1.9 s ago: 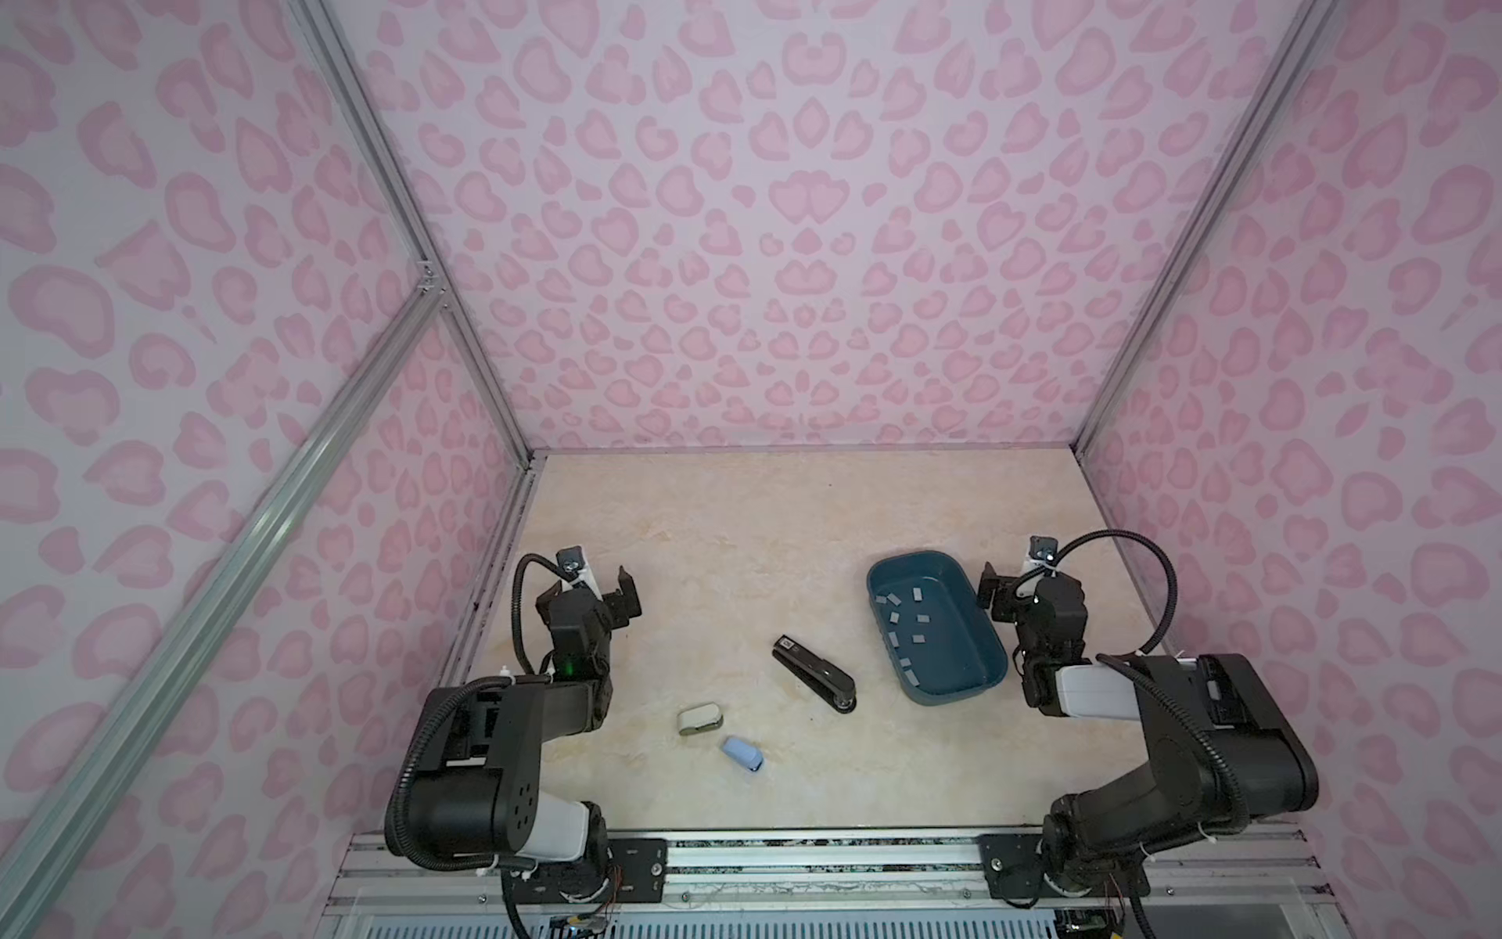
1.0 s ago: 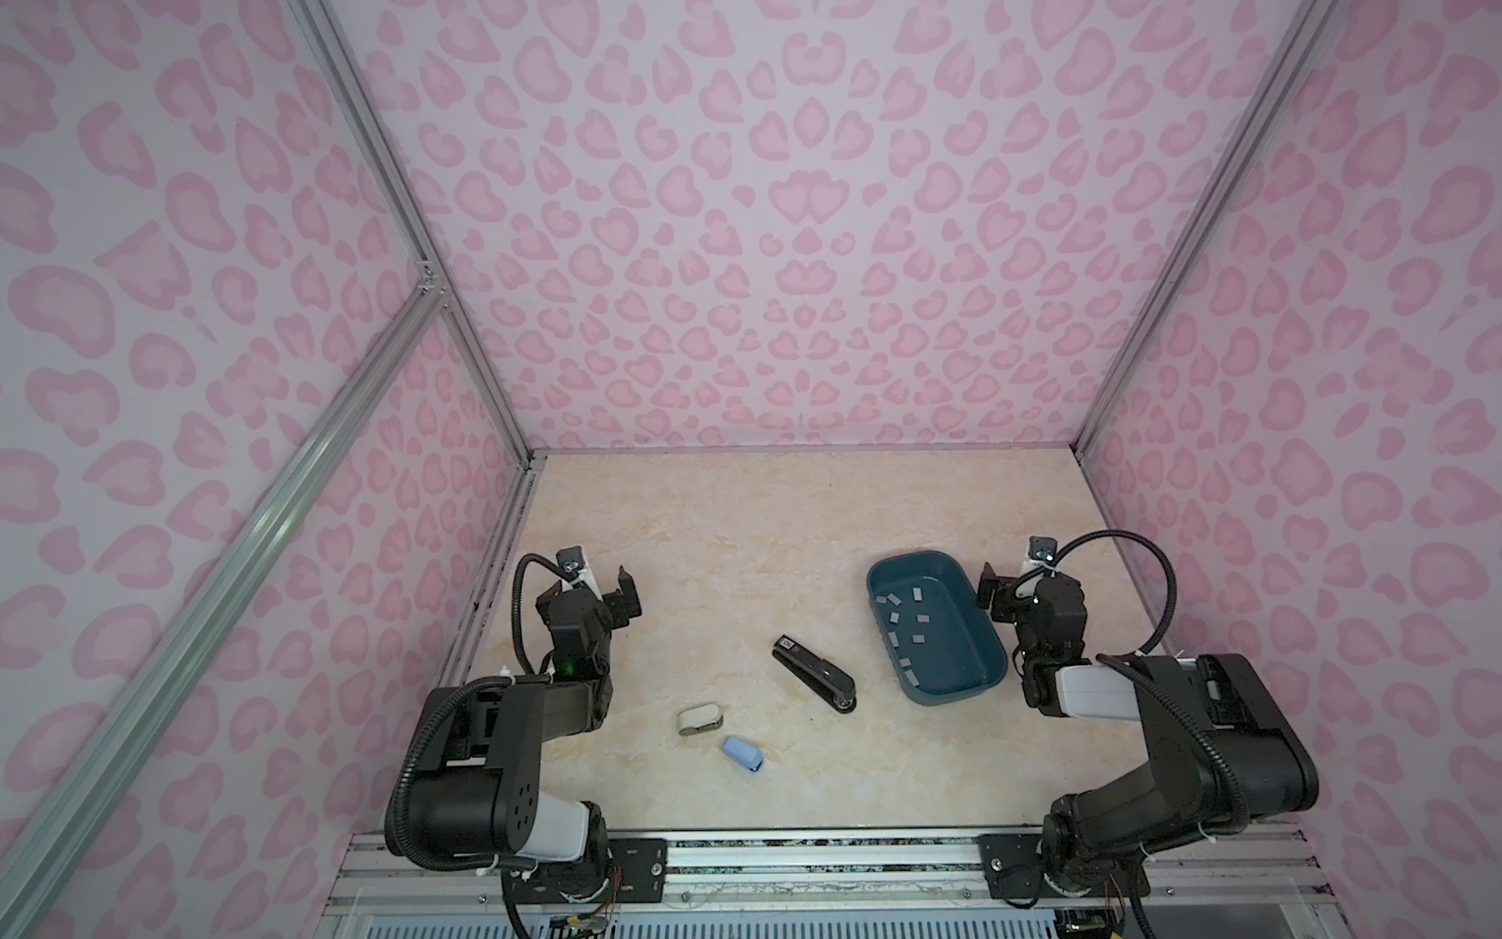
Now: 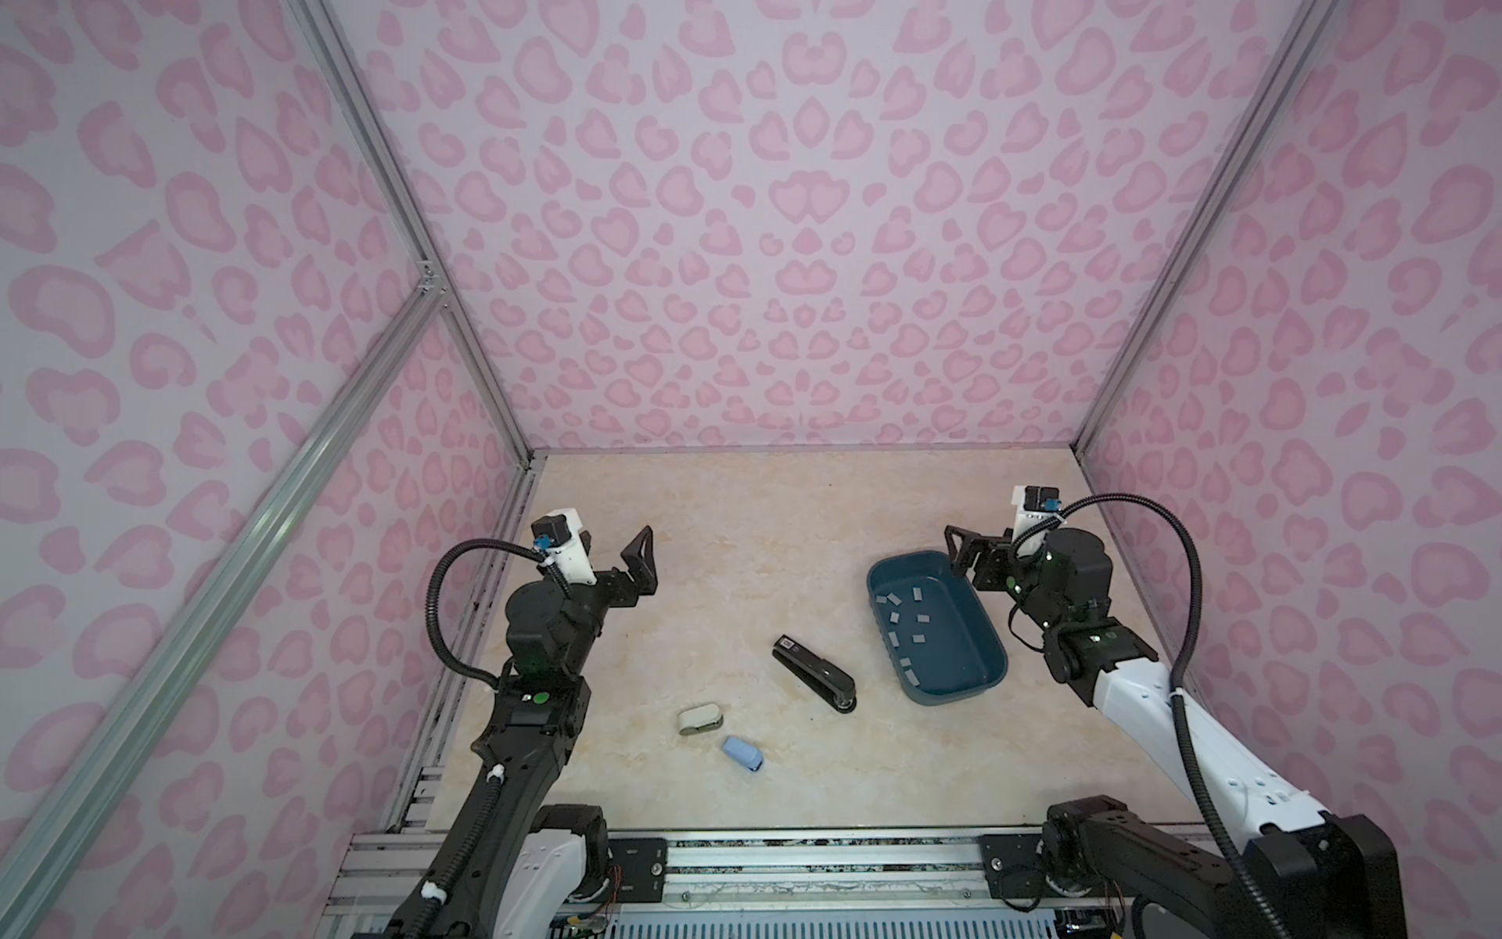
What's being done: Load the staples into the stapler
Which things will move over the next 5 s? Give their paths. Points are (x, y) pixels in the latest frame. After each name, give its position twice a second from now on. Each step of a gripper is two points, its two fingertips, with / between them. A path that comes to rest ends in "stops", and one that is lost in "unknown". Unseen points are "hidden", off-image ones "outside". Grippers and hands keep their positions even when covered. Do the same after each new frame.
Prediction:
robot's left gripper: (590, 533)/(648, 529) (577, 580)/(628, 566) (678, 597)/(724, 609) (698, 594)/(746, 617) (758, 619)/(791, 651) (801, 635)/(826, 684) (826, 650)/(838, 700) (834, 650)/(844, 692) stops
robot's right gripper: (947, 530)/(1001, 532) (921, 588)/(963, 587) (855, 687)/(869, 682) (882, 686)/(895, 684) (891, 681)/(915, 678) (865, 691)/(895, 681) (868, 682)/(900, 673) stops

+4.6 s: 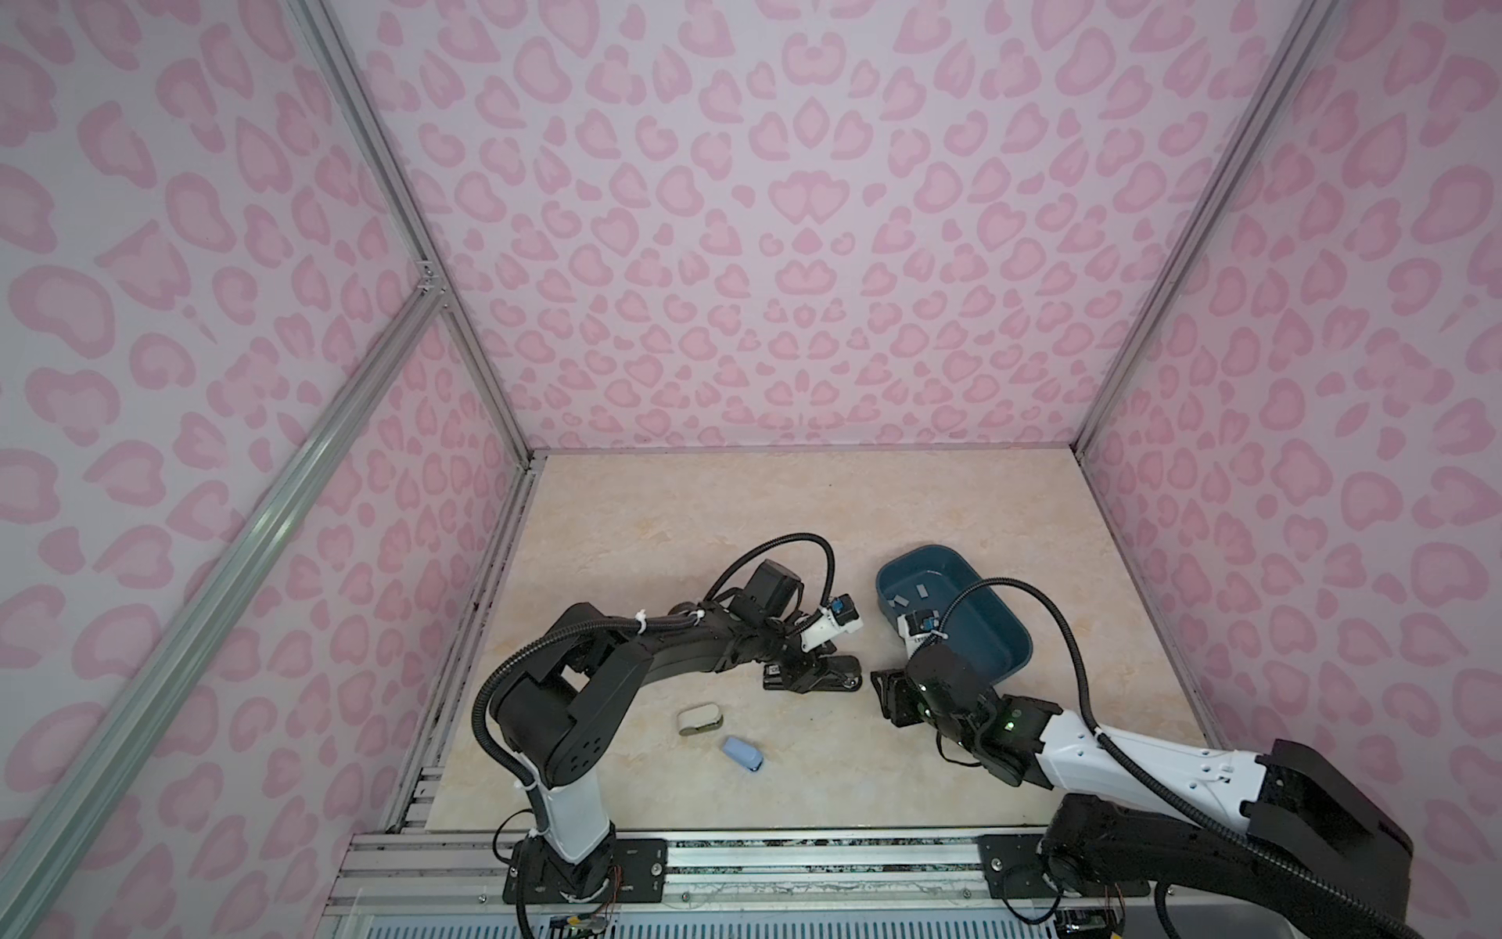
black stapler: (812, 674) (813, 667) (814, 660) (814, 653) (806, 656) (796, 656) (798, 649) (796, 622) (788, 619) (784, 629) (784, 636)
robot's left gripper: (836, 653)/(845, 681) (836, 660)/(843, 681) (837, 643)/(842, 657) (829, 632)/(836, 648) (831, 637)/(838, 654) (834, 631)/(840, 648) (826, 618)/(833, 634) (817, 609)/(823, 626) (808, 592)/(811, 611) (810, 611)/(811, 630) (812, 619)/(812, 638)
robot's right gripper: (873, 676)/(905, 670) (870, 676)/(901, 670) (870, 665)/(900, 661) (879, 637)/(906, 631) (855, 635)/(876, 632) (844, 645)/(860, 643) (845, 650)/(864, 647) (876, 627)/(907, 612) (857, 617)/(876, 582) (826, 638)/(832, 604) (807, 645)/(810, 628)

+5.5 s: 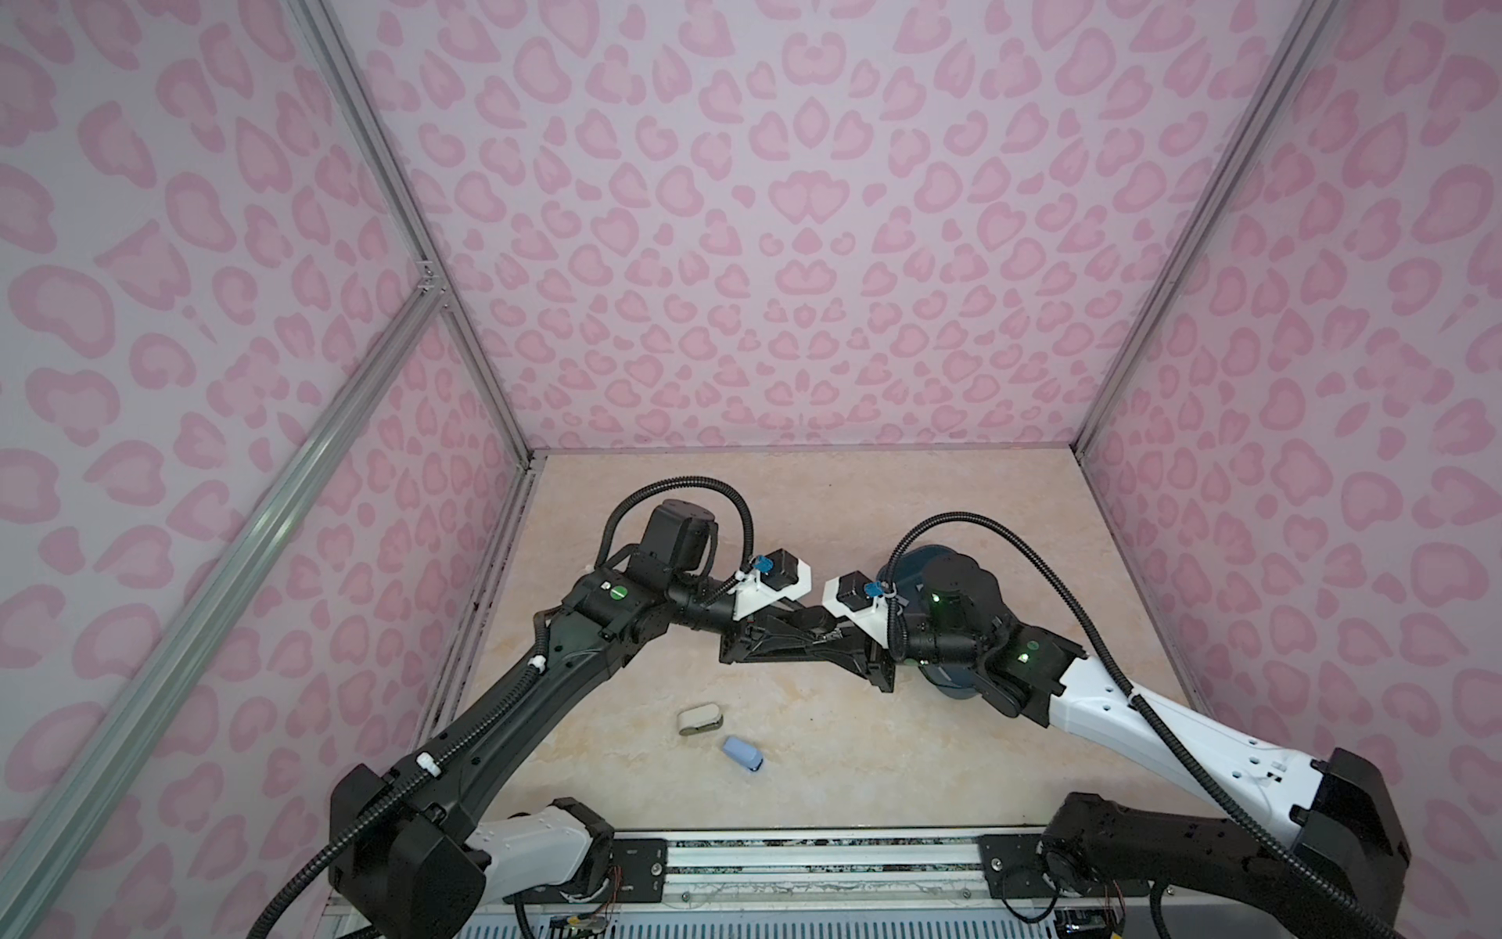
black stapler: (784, 636) (784, 636) (795, 643) (803, 647) (804, 637) (818, 634) (858, 642) (853, 628) (844, 629) (828, 615) (815, 599)
robot's left gripper: (812, 618)/(812, 638) (812, 619)/(812, 638) (809, 623)/(808, 643) (784, 601)/(784, 621) (758, 585)/(758, 604) (751, 578)/(752, 595) (720, 533)/(736, 561) (776, 573)/(796, 615) (807, 578)/(829, 622) (815, 573)/(831, 603) (766, 527)/(788, 553)
robot's right gripper: (805, 649)/(809, 632) (797, 647)/(799, 634) (806, 659)/(808, 649) (823, 664)/(826, 655) (840, 654)/(843, 646) (856, 652)/(859, 643) (866, 645)/(870, 638) (850, 632)/(855, 625) (837, 632)/(841, 625) stops

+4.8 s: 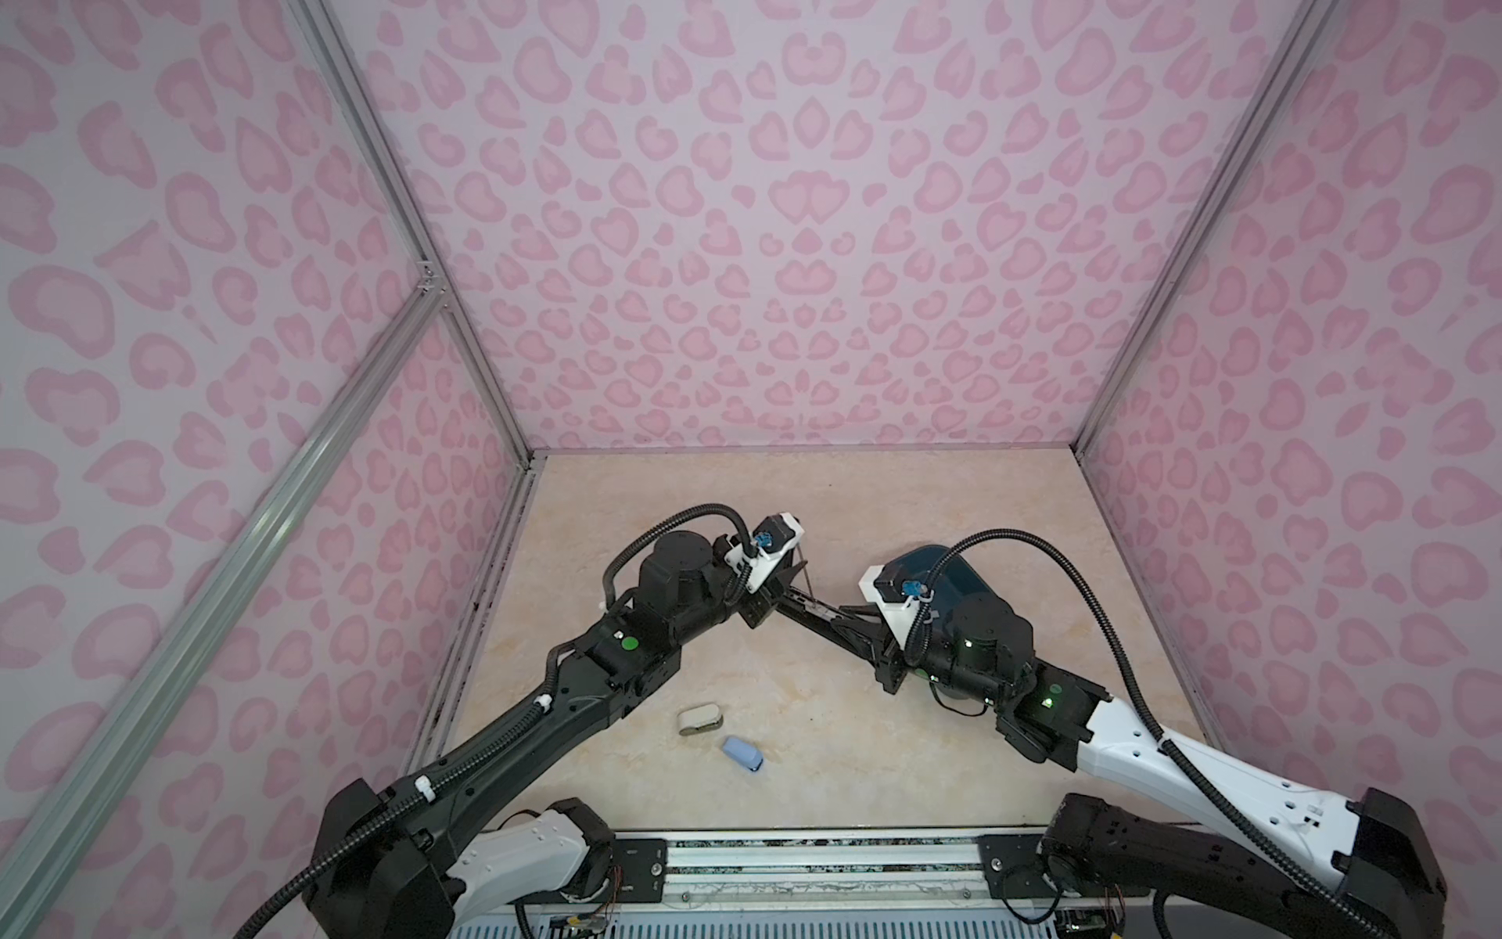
robot's left gripper: (780, 534)/(801, 559) (753, 525)/(776, 550) (726, 509)/(754, 529) (760, 504)/(789, 527) (750, 521)/(779, 538) (727, 520)/(761, 539) (689, 583)/(726, 597) (644, 572)/(707, 582) (649, 540)/(708, 575) (717, 670)/(721, 732) (749, 713)/(732, 768)
robot's right gripper: (832, 622)/(837, 615) (843, 619)/(848, 613) (851, 623)/(856, 617) (846, 626)/(852, 620) (851, 624)/(856, 618) (841, 636)/(847, 630) (849, 639)/(856, 635) (838, 653)/(846, 650) (828, 665)/(857, 654) (848, 694)/(882, 673) (932, 657)/(972, 639)

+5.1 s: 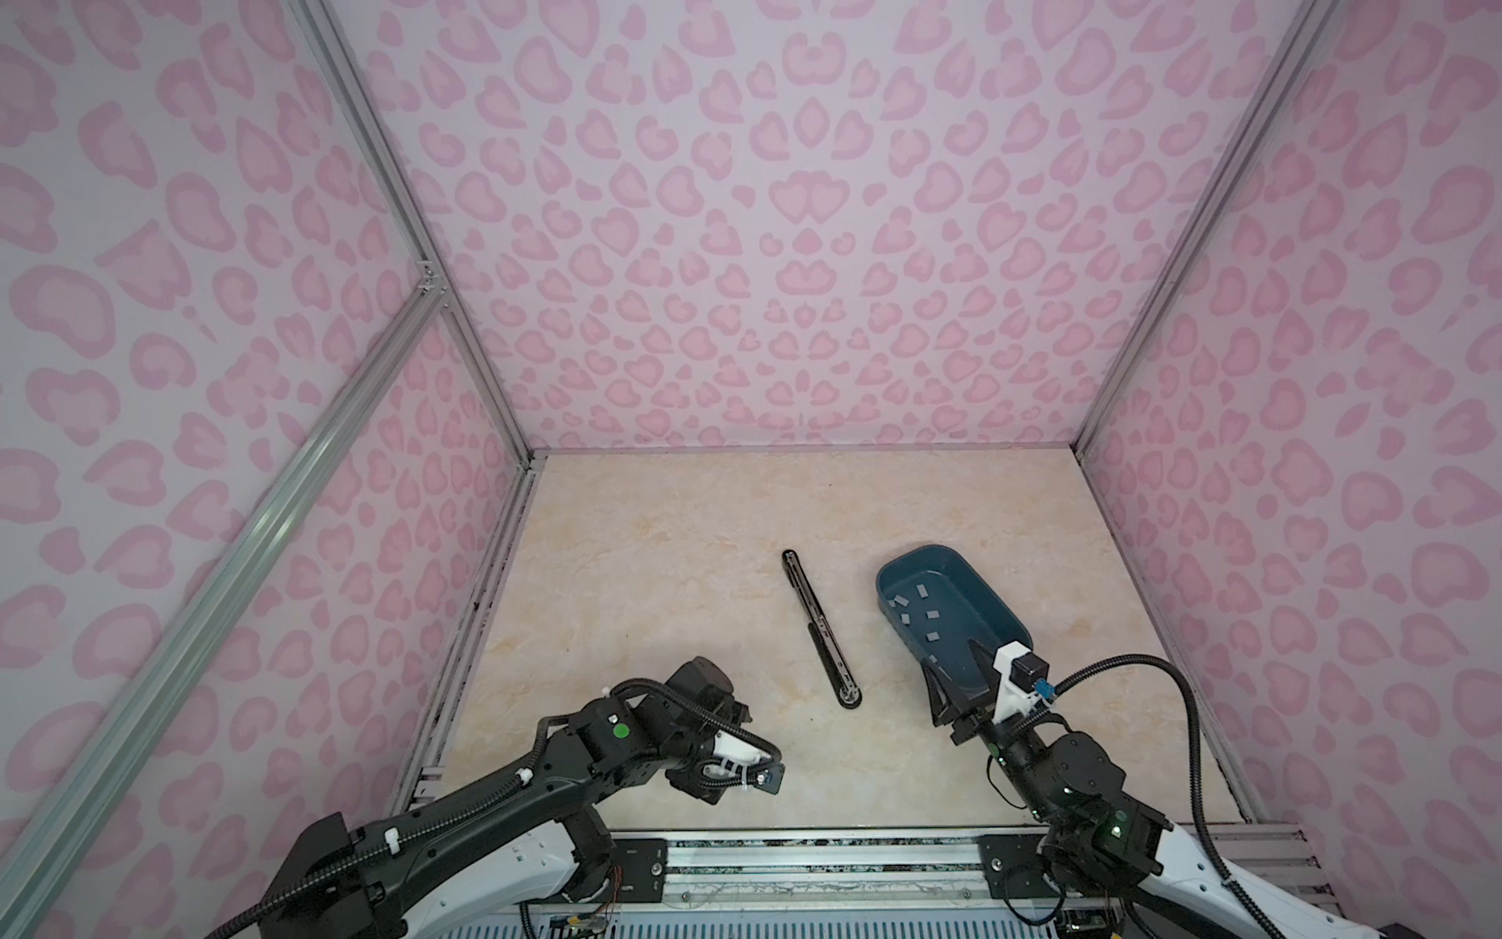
small light blue stapler: hidden hidden hidden hidden hidden hidden (780, 693) (794, 657) (804, 638) stops
robot's left gripper: (748, 721)/(730, 776) (756, 738)/(737, 785) (762, 746)/(747, 777) (761, 745)/(751, 767) (757, 745)/(745, 770) (765, 738)/(760, 751) (788, 649)/(787, 665) (796, 631)/(798, 648) (798, 632)/(800, 649) (802, 638)/(803, 656) (802, 645)/(803, 663)
robot's right gripper: (923, 659)/(965, 641) (928, 661)/(966, 639) (915, 666)/(953, 644) (915, 666)/(953, 644) (915, 666)/(954, 643) (915, 665)/(954, 643) (871, 675)/(902, 654) (849, 616)/(870, 609) (805, 648)/(821, 641) (809, 644)/(821, 638) (820, 638)/(820, 637)

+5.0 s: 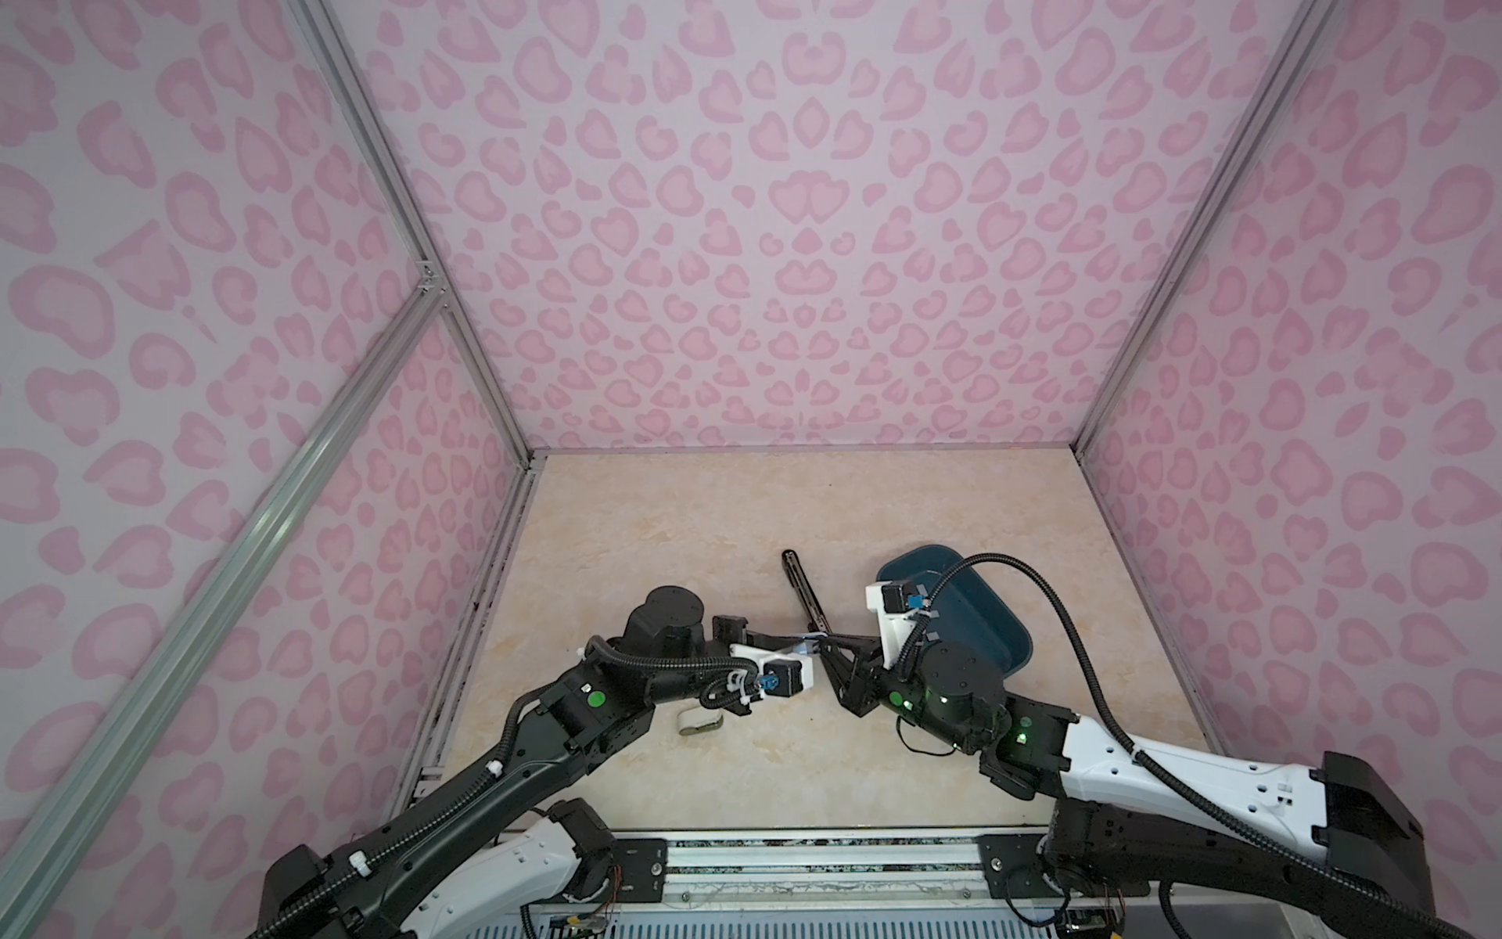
small light blue stapler: (807, 646) (836, 639) hidden hidden (826, 639) (831, 635) (858, 626) (851, 626) (832, 632) (827, 636) (820, 636)
robot's left gripper: (802, 645)/(803, 663) (783, 630)/(784, 644) (801, 641)/(802, 666) (832, 636)/(832, 647) (799, 630)/(799, 636) (802, 620)/(804, 639) (807, 576)/(822, 595) (753, 594)/(800, 641) (774, 618)/(817, 651) (788, 613)/(830, 644) (766, 604)/(802, 622)
robot's right gripper: (820, 638)/(820, 637) (857, 629)/(858, 629) (840, 635)/(842, 635) (817, 642)/(818, 641) (832, 641)/(833, 641) (848, 634)/(849, 634) (873, 628)/(874, 628) (862, 622)/(863, 622) (839, 630)/(841, 631) stops

